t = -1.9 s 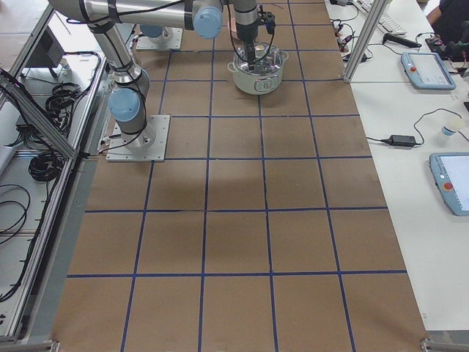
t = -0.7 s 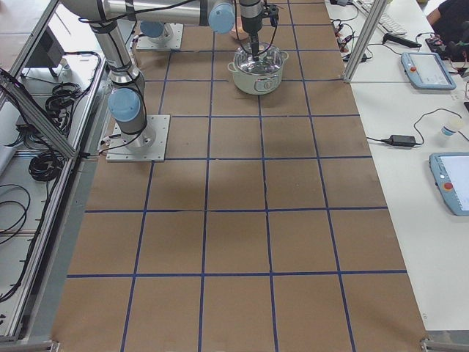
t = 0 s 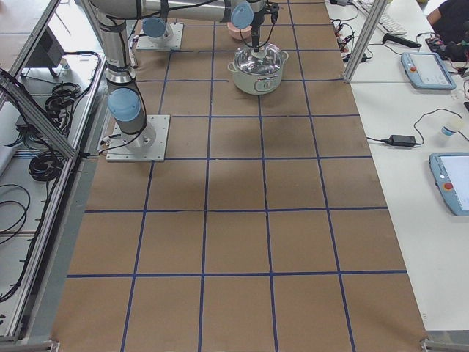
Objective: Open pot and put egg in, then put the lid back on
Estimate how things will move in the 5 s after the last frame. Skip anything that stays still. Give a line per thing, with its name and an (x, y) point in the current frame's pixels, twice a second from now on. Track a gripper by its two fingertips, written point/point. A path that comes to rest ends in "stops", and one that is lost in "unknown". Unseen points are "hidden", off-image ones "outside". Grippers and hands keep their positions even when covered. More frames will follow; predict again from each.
robot's left gripper: outside outside/(245, 2) (241, 10)/(244, 18) (240, 17)/(243, 26) (240, 19)/(241, 28) (240, 21)/(241, 30) (239, 22)/(239, 30) (239, 23)/(239, 31) (238, 25)/(239, 33) (238, 27)/(238, 34) (239, 30)/(239, 34)
robot's right gripper: (257, 38)/(257, 52) (257, 38)/(256, 51) (258, 41)/(257, 53) (257, 46)/(258, 55) (259, 46)/(259, 56) (261, 47)/(261, 57) stops

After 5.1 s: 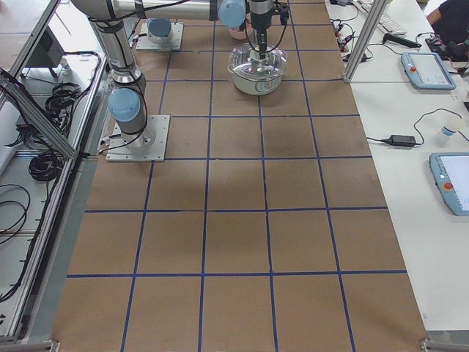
glass pot lid: (257, 62) (256, 66) (254, 70) (252, 75) (251, 76) (249, 77) (248, 78) (247, 80) (247, 79) (248, 78) (249, 73)
robot's left gripper: (239, 30)/(239, 34) (240, 28)/(240, 32) (244, 19)/(245, 23) (250, 11)/(251, 15) (254, 22)/(254, 26) (259, 32)/(259, 38) (261, 44)/(261, 51) (260, 52)/(259, 58) (257, 53)/(257, 60) (259, 47)/(257, 59) (263, 24)/(262, 37)
robot's right gripper: (262, 50)/(263, 58) (260, 55)/(261, 63) (259, 64)/(261, 72) (257, 63)/(258, 71) (253, 65)/(255, 73) (253, 66)/(254, 74) (252, 67)/(254, 75) (251, 69)/(252, 77) (251, 69)/(252, 77) (251, 69)/(252, 77) (253, 63)/(253, 71)

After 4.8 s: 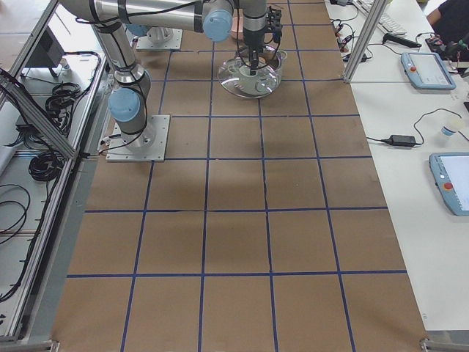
glass pot lid: (248, 77) (251, 68) (253, 59) (255, 53) (256, 54) (256, 55) (257, 56) stops
robot's left gripper: (262, 37)/(260, 51) (258, 2)/(260, 13) outside outside outside outside stops
robot's right gripper: (252, 66)/(253, 74) (253, 55)/(254, 63) (256, 43)/(257, 51) (258, 42)/(260, 49) (257, 43)/(259, 50) (257, 45)/(259, 52) (257, 46)/(260, 52) (259, 46)/(261, 53) (259, 47)/(262, 54) (261, 47)/(264, 54) (261, 44)/(266, 55)

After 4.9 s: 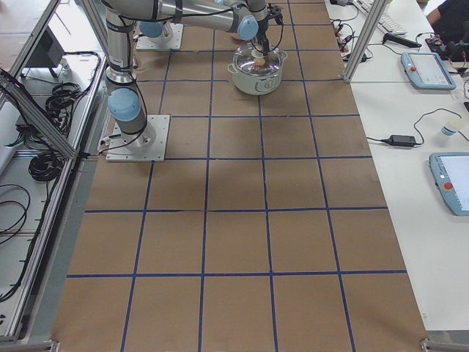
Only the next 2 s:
robot's right gripper: (261, 44)/(265, 55) (271, 49)/(276, 62) (261, 57)/(266, 71) (247, 59)/(250, 74) (246, 60)/(249, 75)

